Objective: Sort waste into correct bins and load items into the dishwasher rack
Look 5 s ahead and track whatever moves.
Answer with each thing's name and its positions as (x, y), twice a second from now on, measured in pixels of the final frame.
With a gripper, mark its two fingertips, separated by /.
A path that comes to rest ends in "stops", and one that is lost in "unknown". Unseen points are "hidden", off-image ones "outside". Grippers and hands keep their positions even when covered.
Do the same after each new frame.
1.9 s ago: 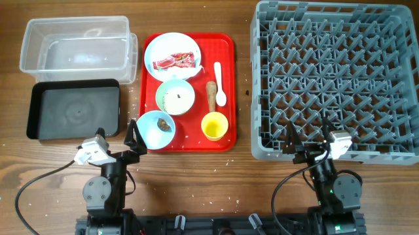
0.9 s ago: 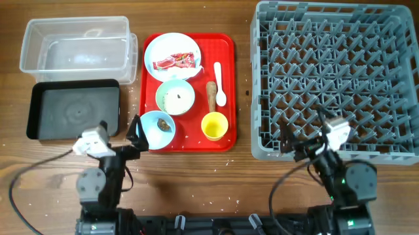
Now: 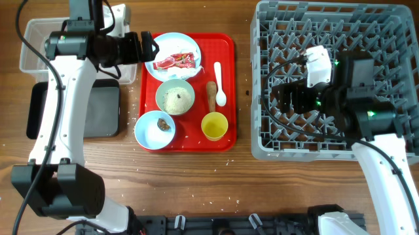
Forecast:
red candy wrapper: (175, 61) (175, 61) (175, 61) (164, 55) (153, 49) (142, 43) (129, 46) (116, 49) (103, 52) stops
crumpled white napkin: (172, 52) (172, 52) (172, 52) (169, 52) (166, 51) (164, 50) (133, 52) (103, 55) (73, 57) stops
robot's left gripper: (128, 53)/(159, 48) (130, 17)/(162, 3) (162, 32)/(192, 31) (169, 43)/(190, 59) (178, 61)/(178, 61) (139, 23)/(139, 23) (70, 50)/(96, 33) (149, 45)/(179, 50) (169, 64)/(189, 72) (169, 64)/(189, 72) (172, 67)/(186, 72)

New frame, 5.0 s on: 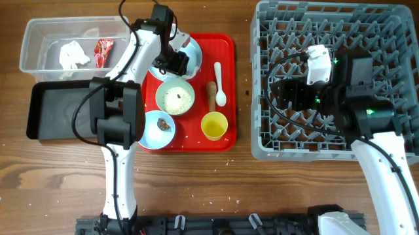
twisted white tissue: (185, 73) (191, 71) (147, 29) (100, 61) (100, 61) (100, 61) (100, 61) hidden (100, 61) stops
green bowl: (175, 97) (175, 97) (175, 97) (175, 97) (175, 97) (175, 97) (173, 92) (132, 89) (95, 106) (82, 107) (76, 100)
white rice: (177, 101) (177, 101) (177, 101) (177, 101) (177, 101) (177, 101) (175, 96) (133, 94) (95, 109) (78, 116) (77, 119)
robot's left gripper: (172, 67)/(186, 72) (178, 60)/(178, 60) (132, 16)/(132, 16) (65, 35)/(94, 23) (163, 64)/(185, 61) (192, 94)/(200, 95) (192, 99)/(192, 99) (156, 79)/(156, 79) (105, 94)/(105, 94) (87, 93)/(87, 93) (75, 87)/(75, 87)

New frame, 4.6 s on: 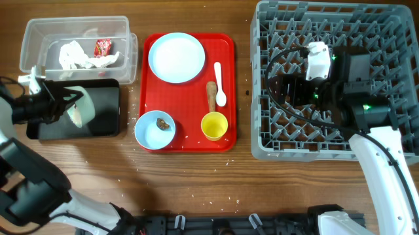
green bowl: (80, 106) (75, 99) (70, 93) (67, 92) (70, 96) (92, 87) (134, 85) (172, 94) (173, 96) (174, 99) (174, 100)
light blue bowl: (155, 130) (155, 130) (155, 130) (155, 130) (155, 130) (155, 130) (155, 130) (155, 130) (155, 130) (155, 135) (114, 117)
robot's left gripper: (83, 94)/(83, 93) (68, 85)/(68, 85) (59, 82)/(59, 82) (50, 81)/(50, 81) (59, 88)/(59, 88) (73, 83)/(73, 83) (172, 67)/(172, 67) (186, 96)/(188, 96) (174, 112)/(195, 110) (176, 135)/(176, 135) (136, 102)/(136, 102)

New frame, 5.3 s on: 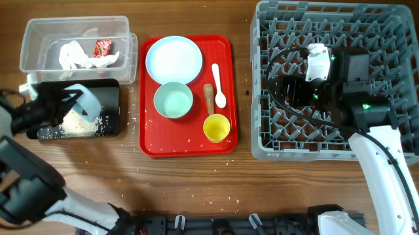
light blue bowl: (84, 102) (74, 89) (113, 111) (153, 132) (161, 136) stops
brownish carrot: (209, 99) (209, 99) (209, 99) (209, 99) (209, 99) (209, 99) (210, 99) (206, 94) (175, 80) (134, 94) (94, 108)
robot's left gripper: (83, 92)/(83, 92) (60, 80)/(60, 80) (160, 98)/(160, 98) (176, 135)/(189, 135) (184, 77)/(210, 75) (205, 84)/(220, 82) (203, 93)/(220, 91) (210, 91)/(213, 91) (134, 59)/(139, 57) (73, 97)/(76, 93) (77, 113)/(88, 94)

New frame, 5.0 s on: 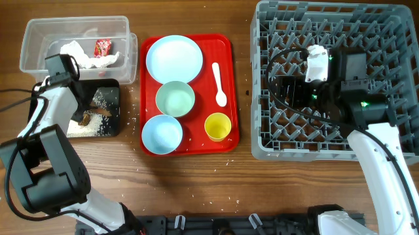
yellow cup: (218, 127) (218, 124) (218, 122) (216, 109) (212, 81) (210, 70) (210, 71) (233, 70) (263, 89) (288, 122) (292, 130)
robot's left gripper: (77, 113)/(88, 94) (152, 88)/(173, 81) (202, 115)/(215, 116) (208, 122)/(210, 122) (202, 86)/(203, 86) (200, 76)/(200, 76) (203, 78)/(203, 78) (198, 81)/(202, 76) (156, 86)/(166, 82) (153, 87)/(163, 82) (152, 88)/(163, 83)
robot's right gripper: (270, 85)/(301, 84) (270, 84)/(301, 83) (270, 85)/(301, 83) (270, 85)/(301, 83) (253, 74)/(277, 66) (227, 84)/(228, 65) (217, 81)/(217, 68) (245, 62)/(251, 57) (280, 102)/(301, 104) (284, 121)/(306, 122) (287, 122)/(307, 124)

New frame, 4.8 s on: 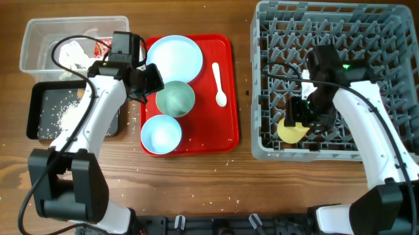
green bowl: (175, 99) (175, 99) (175, 99) (175, 99) (175, 99) (175, 99) (175, 99) hidden hidden (304, 18) (293, 19)
yellow cup: (293, 130) (291, 130) (304, 129) (300, 134) (298, 138) stops
robot's left gripper: (152, 88)/(163, 83) (152, 88)/(163, 83) (151, 89)/(164, 84) (151, 89)/(164, 84) (152, 89)/(165, 85) (154, 89)/(169, 86) (99, 85)/(128, 71) stops
robot's right gripper: (288, 124)/(308, 126) (286, 125)/(307, 127) (299, 123)/(321, 126) (289, 126)/(323, 132) (275, 70)/(306, 72) (221, 65)/(252, 64) (193, 93)/(209, 93) (205, 101)/(205, 101) (338, 15)/(339, 15) (320, 10)/(320, 10) (305, 16)/(305, 15)

